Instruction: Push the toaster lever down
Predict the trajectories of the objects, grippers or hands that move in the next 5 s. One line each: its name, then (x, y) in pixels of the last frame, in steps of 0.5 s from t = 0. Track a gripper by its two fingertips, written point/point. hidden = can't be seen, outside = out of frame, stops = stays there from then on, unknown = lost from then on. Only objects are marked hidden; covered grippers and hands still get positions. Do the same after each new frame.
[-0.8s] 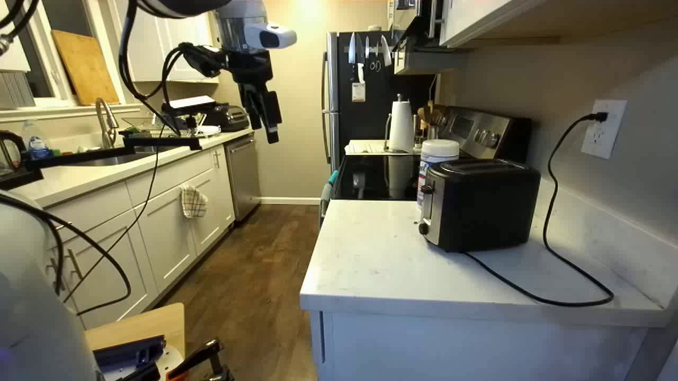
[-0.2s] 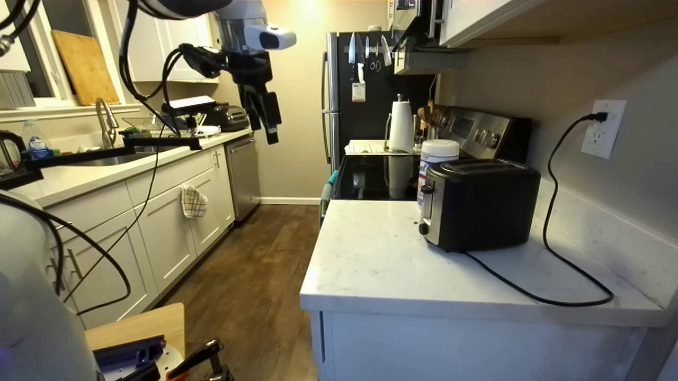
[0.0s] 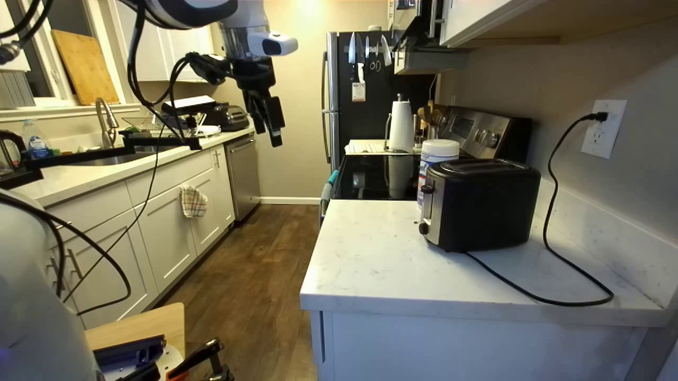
black toaster lever: (427, 189) (427, 189) (427, 189) (427, 189) (427, 189) (427, 189) (427, 189) (427, 189) (427, 192) (426, 196) (424, 206)
gripper: (277, 147)/(263, 135) (315, 154)/(306, 141) (345, 157)/(338, 142) (372, 172)/(368, 154) (399, 194)/(397, 173) (409, 193)/(408, 180) (418, 175)/(417, 174) (419, 185)/(419, 185) (424, 191)/(424, 191) (425, 195)/(425, 195) (423, 213)/(423, 213)

